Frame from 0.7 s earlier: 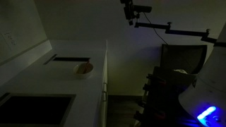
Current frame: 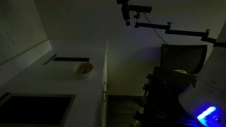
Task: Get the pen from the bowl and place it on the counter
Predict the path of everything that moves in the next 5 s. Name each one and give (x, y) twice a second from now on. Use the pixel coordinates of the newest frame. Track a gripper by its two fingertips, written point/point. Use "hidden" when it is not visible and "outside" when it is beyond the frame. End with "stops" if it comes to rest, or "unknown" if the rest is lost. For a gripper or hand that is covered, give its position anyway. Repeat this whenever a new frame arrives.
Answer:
red pen: (86, 68) (86, 68) (86, 68) (86, 68) (86, 68) (86, 68) (86, 68) (86, 68) (86, 68) (81, 64) (77, 59)
gripper: (127, 19)/(128, 25) (102, 30)/(106, 37) (85, 39)/(93, 46) (79, 42)/(91, 46) (78, 45)/(91, 49) (78, 58)/(90, 61) (80, 63)/(91, 66) (80, 67)/(89, 68) (82, 69)/(87, 70) (82, 69)/(84, 69) (76, 60)/(78, 60)

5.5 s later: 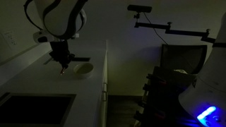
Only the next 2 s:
red pen: (65, 68) (60, 75) (59, 77) stops
gripper: (64, 67)/(66, 67) (56, 74)/(59, 75) (51, 70)/(61, 72) (57, 59)/(71, 62) unknown

